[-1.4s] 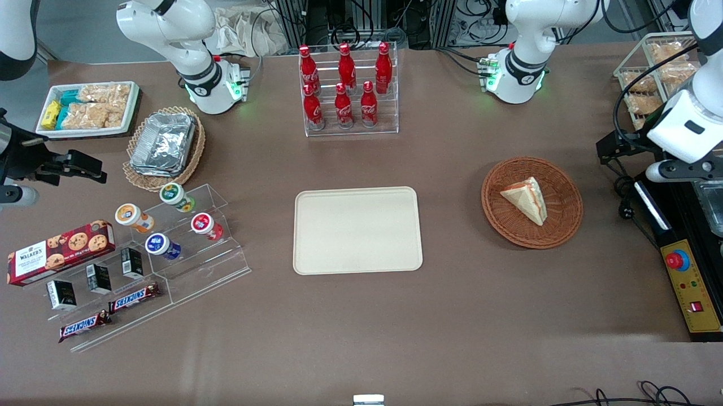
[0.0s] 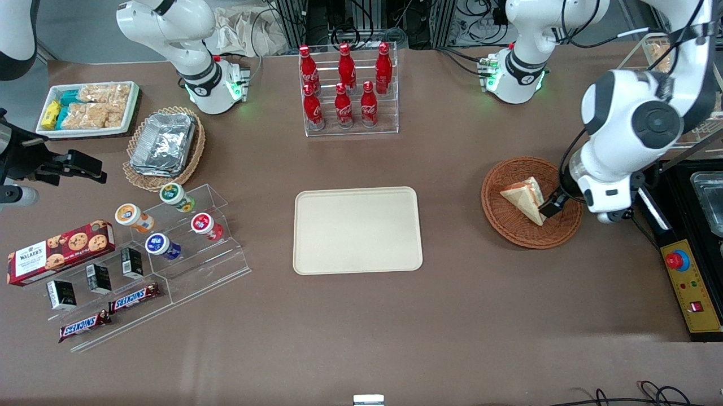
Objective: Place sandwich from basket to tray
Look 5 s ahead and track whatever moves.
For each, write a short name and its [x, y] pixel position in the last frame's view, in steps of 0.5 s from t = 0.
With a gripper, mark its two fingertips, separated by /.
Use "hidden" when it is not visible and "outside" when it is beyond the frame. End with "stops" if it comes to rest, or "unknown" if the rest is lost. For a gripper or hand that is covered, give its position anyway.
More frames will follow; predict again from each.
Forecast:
wrapped triangular sandwich: [526, 200] [526, 200] [526, 200] [526, 200] [526, 200] [526, 200] [545, 185] [593, 150] [535, 155] [452, 178] [408, 204]
gripper: [544, 211]/[562, 184] [534, 203]/[550, 178] [532, 198]/[546, 174] [531, 200]/[544, 176] [527, 205]/[540, 182] [527, 202]/[533, 192] [540, 186]/[546, 181] [592, 143]/[602, 141] [536, 138]/[549, 139] [443, 160]/[454, 160] [406, 197]/[415, 197]

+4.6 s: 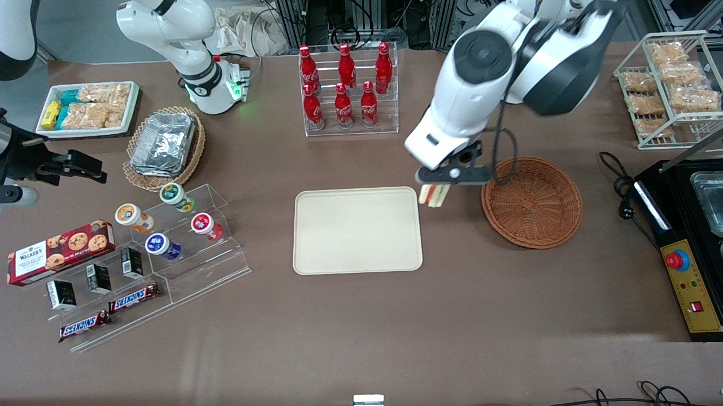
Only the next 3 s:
wrapped triangular sandwich: [435, 183] [401, 210] [401, 219] stops
gripper: [431, 168]/[441, 167] [400, 200]/[409, 200] [398, 212]/[406, 212] [395, 217]/[412, 215] [388, 222]/[418, 219] [420, 218]/[457, 207] [539, 187]/[584, 178]

